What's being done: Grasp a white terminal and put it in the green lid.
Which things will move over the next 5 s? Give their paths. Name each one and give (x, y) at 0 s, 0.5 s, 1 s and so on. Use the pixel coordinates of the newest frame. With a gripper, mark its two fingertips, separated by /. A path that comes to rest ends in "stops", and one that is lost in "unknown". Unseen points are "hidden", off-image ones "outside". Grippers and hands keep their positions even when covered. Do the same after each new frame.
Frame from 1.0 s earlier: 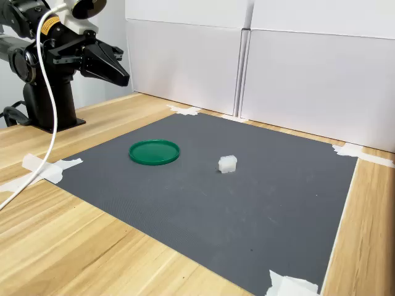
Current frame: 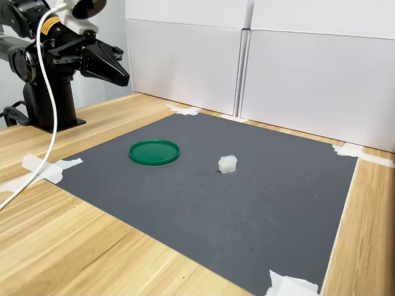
gripper: (126, 84)/(126, 84) (127, 83)/(127, 83) (138, 69)/(138, 69) (179, 44)/(179, 44) (213, 44)/(213, 44) (213, 62)/(216, 63) (229, 53)/(245, 56) (231, 69)/(252, 79) (228, 95)/(254, 107) (219, 123)/(242, 136) (212, 149)/(232, 168)

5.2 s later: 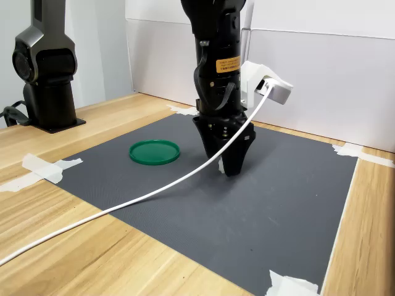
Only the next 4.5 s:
white terminal block: (227, 164) (227, 164) (236, 147) (219, 110) (167, 109) (154, 127) (150, 138) (147, 145) stops
gripper: (213, 155)/(233, 175) (215, 161)/(230, 176) (230, 158)/(233, 161) (226, 103)/(230, 104) (161, 110)/(163, 112) (152, 128)/(154, 131) (145, 138)/(151, 147) (185, 95)/(194, 90) outside outside

